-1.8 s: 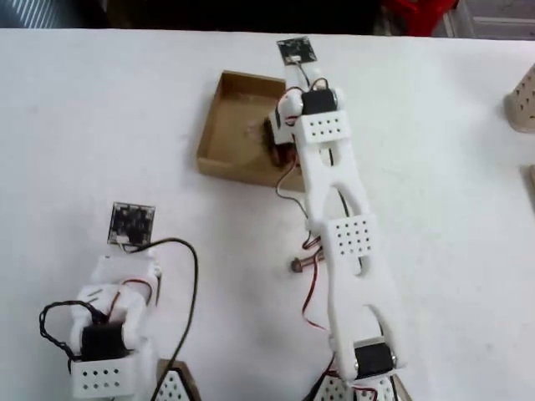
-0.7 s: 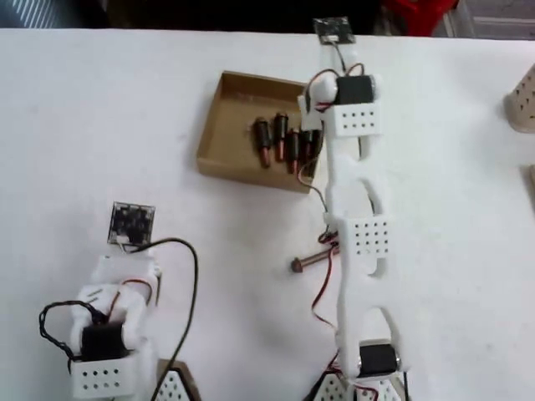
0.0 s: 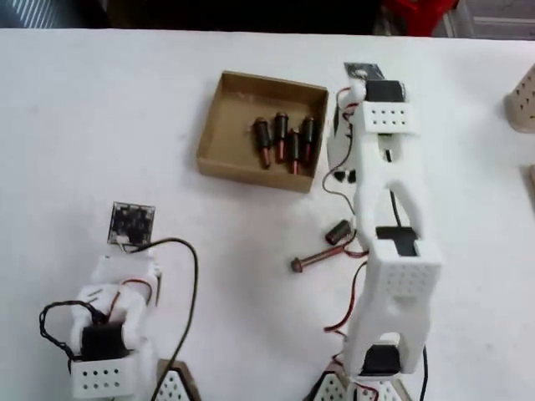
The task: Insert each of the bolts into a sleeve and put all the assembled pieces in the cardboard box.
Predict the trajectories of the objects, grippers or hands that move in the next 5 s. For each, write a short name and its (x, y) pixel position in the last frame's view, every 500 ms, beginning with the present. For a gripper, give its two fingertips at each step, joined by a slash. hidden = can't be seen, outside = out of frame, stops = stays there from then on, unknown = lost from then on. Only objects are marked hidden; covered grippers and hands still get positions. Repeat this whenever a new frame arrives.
right gripper: (339, 178)/(353, 179) (339, 214)/(353, 215) (335, 235)/(351, 236) (327, 232)/(347, 235) (325, 231)/(345, 236) (321, 232)/(342, 236) (325, 229)/(345, 236) (330, 226)/(348, 236) (329, 225)/(346, 234) (328, 225)/(344, 233) (338, 233)/(354, 241)

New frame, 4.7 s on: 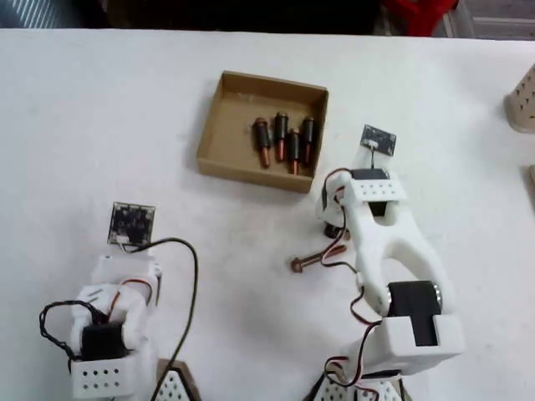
copper-colored bolt: (318, 259) (319, 260) (320, 261) (320, 261) (320, 261) (320, 261) (320, 261) (320, 261) (320, 256) (318, 243) (318, 235)
left gripper: (136, 269)/(145, 269) (136, 254)/(145, 254) (136, 240)/(145, 240) (138, 224)/(146, 224) (161, 207)/(169, 206) (261, 220)/(270, 220) (310, 251)/(318, 252) (308, 259)/(319, 264) (302, 253)/(315, 264) (297, 236)/(308, 246) (302, 223)/(317, 233)
right gripper: (328, 225)/(344, 233) (343, 238)/(359, 245) (359, 251)/(374, 256) (372, 262)/(388, 267) (377, 263)/(393, 268) (413, 268)/(428, 275) stops

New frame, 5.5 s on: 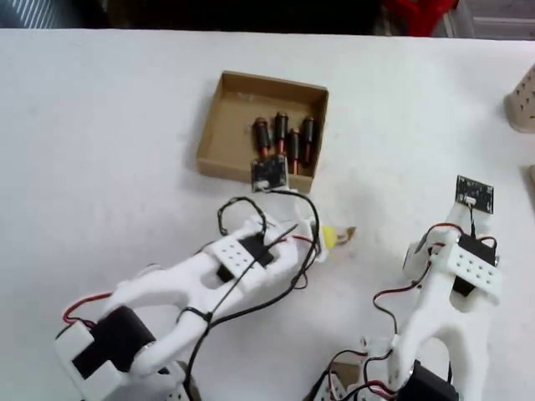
copper-colored bolt: (318, 235) (316, 232) (315, 224) (303, 230) (292, 235) (240, 226) hidden hidden hidden hidden hidden
left gripper: (308, 217)/(335, 231) (306, 216)/(331, 231) (307, 208)/(325, 212) (297, 213)/(312, 216) (286, 217)/(298, 220) (239, 212)/(250, 215) (189, 201)/(199, 203) (178, 194)/(189, 195) (176, 187)/(187, 187) (175, 183)/(186, 183) (175, 183)/(186, 183)
right gripper: (414, 270)/(429, 277) (414, 270)/(429, 277) (414, 270)/(429, 277) (413, 270)/(428, 277) (412, 270)/(427, 277) (391, 264)/(406, 270) (337, 247)/(353, 247) (303, 229)/(320, 227) (276, 212)/(293, 207) (260, 202)/(277, 196) (261, 203)/(278, 196)

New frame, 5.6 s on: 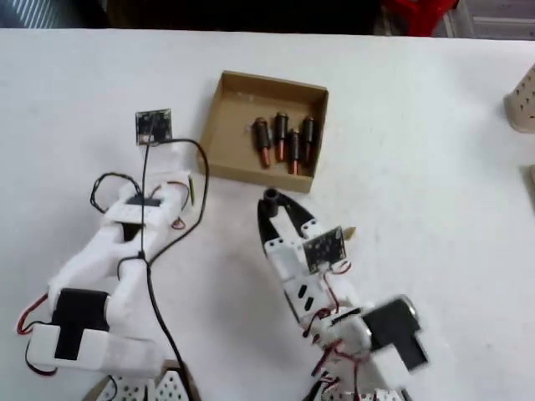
copper-colored bolt: hidden hidden (187, 167) (190, 161) (206, 166) (222, 170) (235, 173) (240, 169) (244, 172) (242, 159) (242, 161)
black sleeve: (271, 201) (258, 205) (247, 205) (247, 205) (247, 205) (247, 205) (247, 205) (247, 206) hidden hidden hidden
left gripper: (175, 183)/(186, 183) (176, 179)/(188, 179) (183, 162)/(193, 164) (185, 157)/(197, 157) (201, 162)/(213, 163) (216, 167)/(229, 169) (229, 170)/(243, 172) (234, 166)/(247, 167) (239, 167)/(251, 169) (236, 155)/(248, 156) (236, 157)/(249, 158)
right gripper: (262, 203)/(279, 196) (249, 206)/(266, 200) (238, 206)/(256, 200) (238, 206)/(256, 200) (238, 206)/(256, 200) (238, 206)/(256, 200) (239, 207)/(256, 200) (240, 208)/(257, 203) (241, 210)/(258, 204) stops

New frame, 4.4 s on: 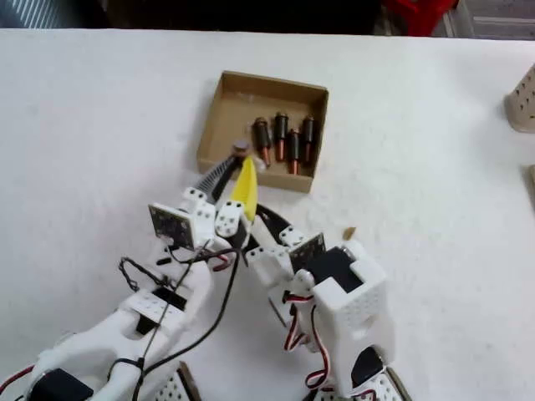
copper-colored bolt: (242, 159) (242, 160) (241, 164) (240, 168) (241, 168) (242, 168) (247, 166) (251, 164) (253, 164) (250, 169) (252, 178)
left gripper: (236, 155)/(248, 156) (236, 156)/(249, 158) (235, 160)/(248, 161) (234, 164)/(246, 165) (235, 164)/(248, 166) (237, 164)/(250, 166) (242, 162)/(254, 164) (246, 159)/(258, 161) (248, 158)/(260, 161) (245, 165)/(258, 165) (247, 173)/(261, 173)

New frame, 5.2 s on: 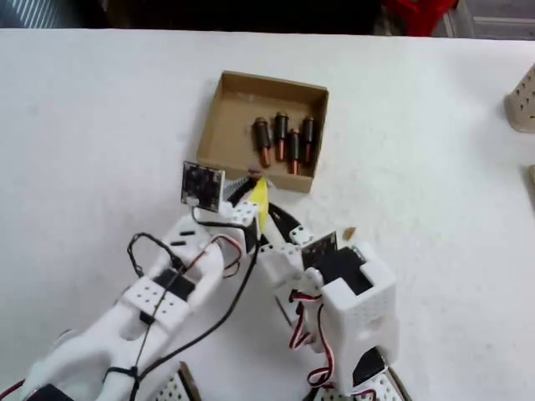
copper-colored bolt: (254, 183) (251, 198) (255, 202) (257, 204) (257, 204) (262, 202) (270, 200) (280, 198) (294, 146) (289, 115) (297, 120)
black sleeve: hidden (253, 207) (256, 208) (257, 208) (257, 208) (262, 206) (270, 204) (279, 200) (294, 150) (288, 116) (297, 119)
left gripper: (250, 176)/(263, 177) (244, 195)/(257, 195) (239, 197)/(275, 205) (235, 189)/(288, 202) (203, 173)/(230, 179) (150, 187)/(159, 187) (99, 221)/(107, 219) (130, 261)/(139, 261) (133, 268)/(142, 268) stops
right gripper: (248, 209)/(267, 203) (245, 210)/(262, 204) (247, 209)/(265, 204) (249, 209)/(267, 204) (249, 209)/(267, 204) (254, 206)/(272, 201) (262, 202)/(280, 197) (271, 197)/(289, 193) (285, 150)/(303, 148) (279, 118)/(297, 115) (288, 121)/(306, 118)

